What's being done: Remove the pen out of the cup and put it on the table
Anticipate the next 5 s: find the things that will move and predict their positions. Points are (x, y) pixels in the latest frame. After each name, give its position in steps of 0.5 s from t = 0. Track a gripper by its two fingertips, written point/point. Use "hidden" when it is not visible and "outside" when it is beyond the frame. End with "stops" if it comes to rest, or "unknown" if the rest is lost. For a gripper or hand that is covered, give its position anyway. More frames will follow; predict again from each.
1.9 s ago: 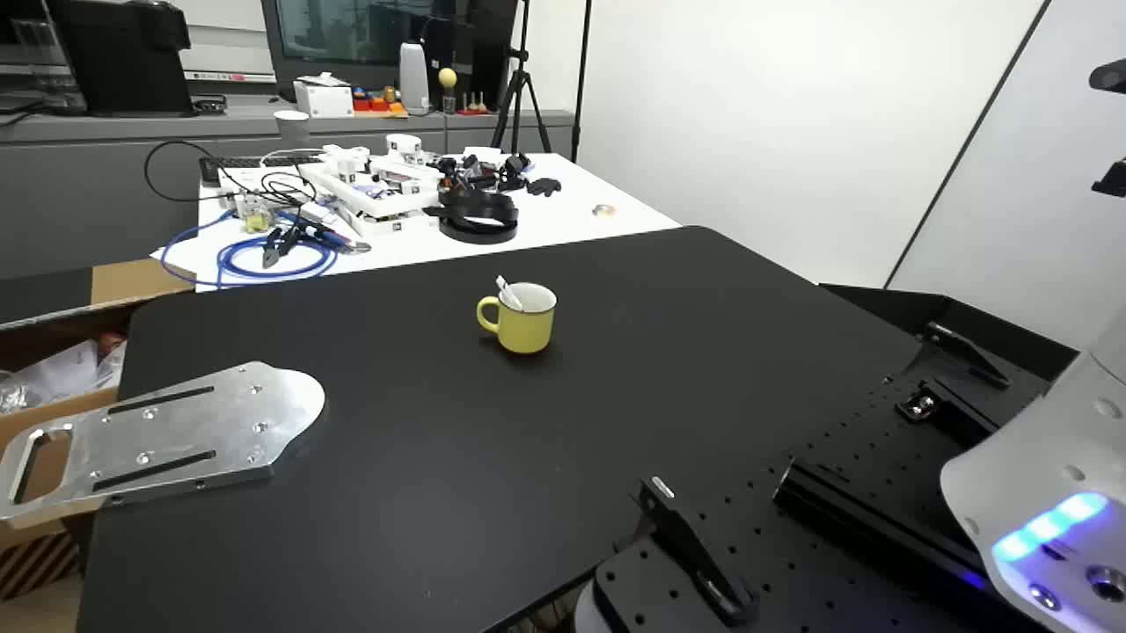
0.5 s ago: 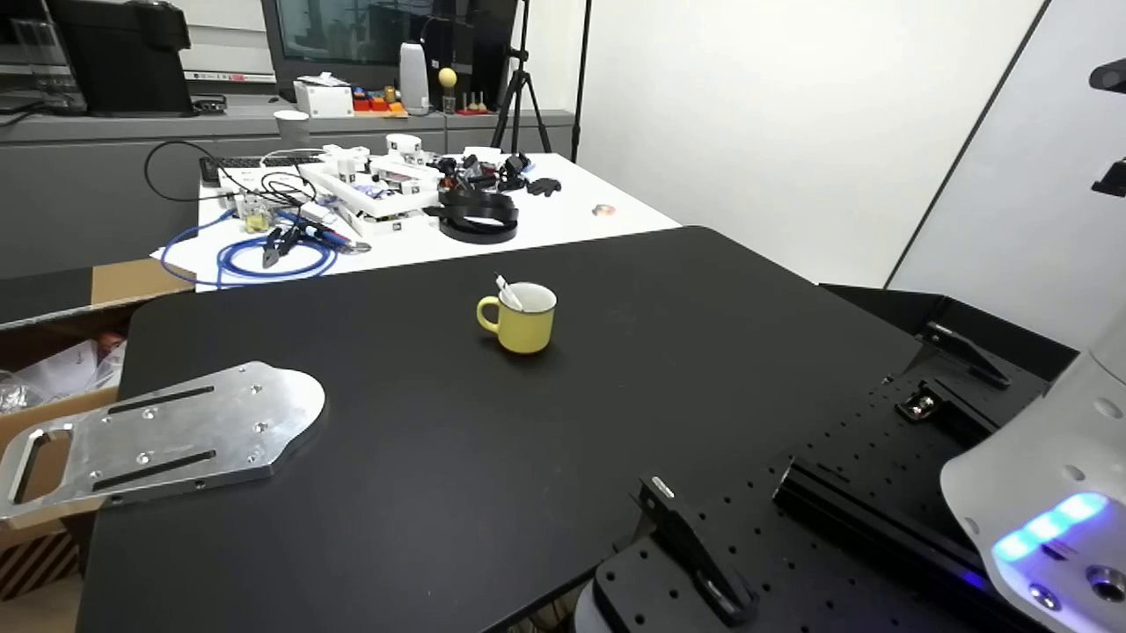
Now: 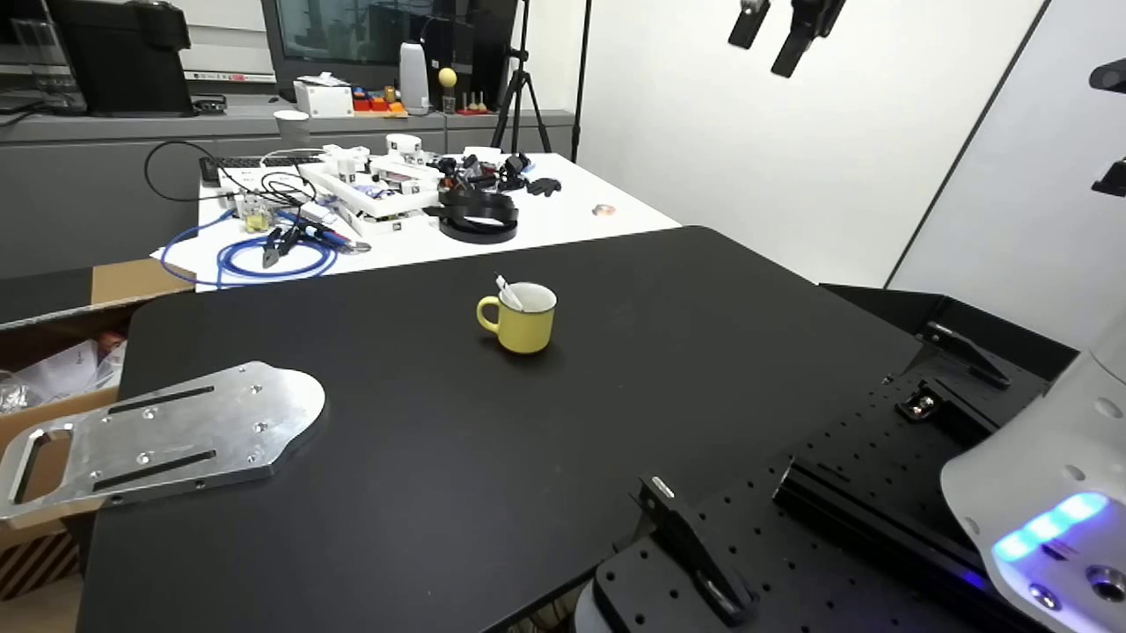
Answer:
gripper: (776, 73)/(737, 48) (693, 171)/(662, 169) (598, 215)/(571, 224) (533, 222)/(505, 233) (532, 226)/(504, 238) (532, 226)/(504, 238) (533, 226)/(506, 239) (528, 223)/(499, 236) (518, 235)/(485, 249) (512, 248)/(478, 261) (508, 259)/(473, 274)

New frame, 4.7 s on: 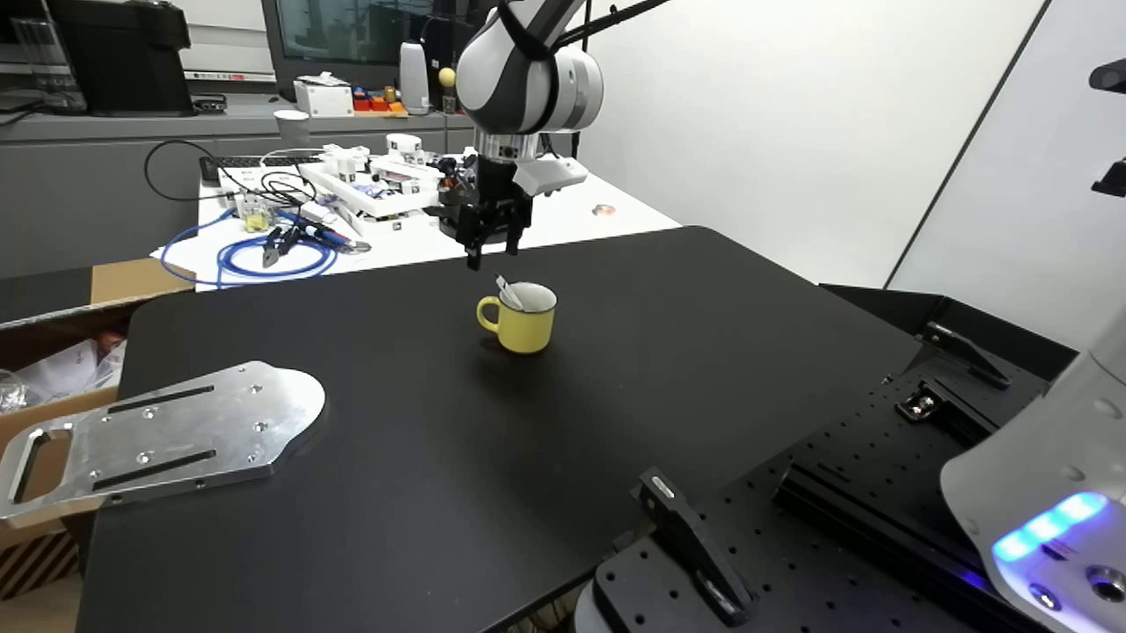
gripper: (510, 252)/(475, 266) (508, 261)/(472, 276) (507, 263)/(471, 278) (509, 266)/(474, 283) (509, 266)/(474, 284) (509, 266)/(473, 284) (509, 267)/(473, 285) (504, 276)/(480, 287) (496, 283)/(491, 286) (497, 283)/(493, 285) (499, 271)/(494, 273)

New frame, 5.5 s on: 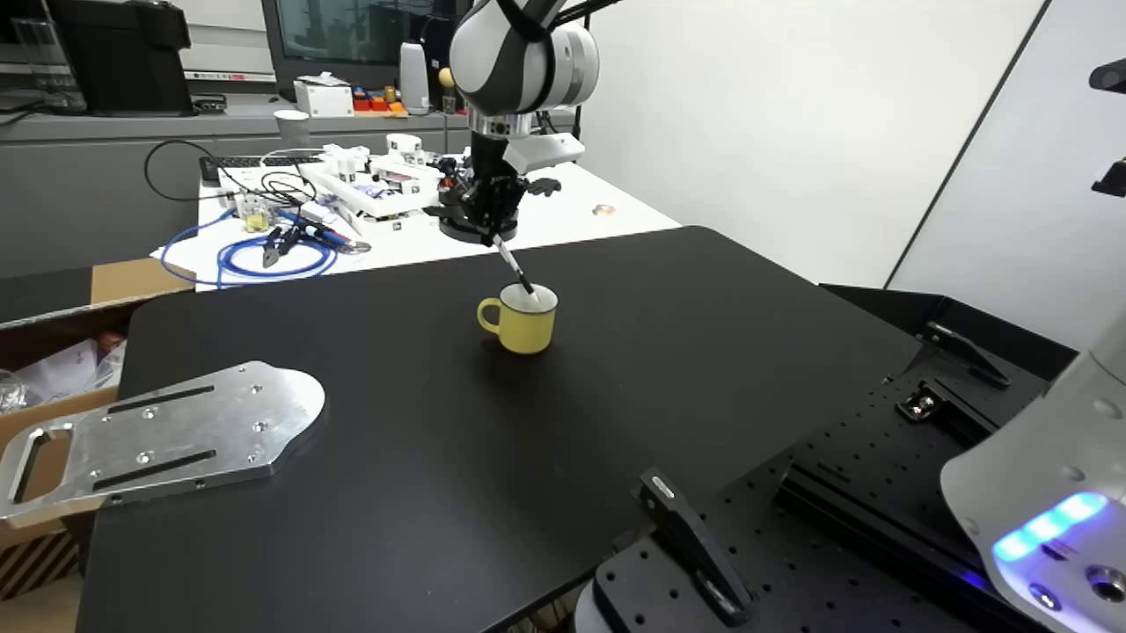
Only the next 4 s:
white and black pen: (515, 267) (493, 240) (470, 211) (446, 213) (436, 241) (442, 261) (447, 271) stops
gripper: (492, 241)/(487, 243) (471, 210)/(466, 212) (445, 184)/(441, 186) (414, 187)/(410, 190) (410, 223)/(407, 228) (415, 246)/(413, 251) (417, 259)/(415, 264) (418, 256)/(414, 270) (412, 225)/(398, 256)

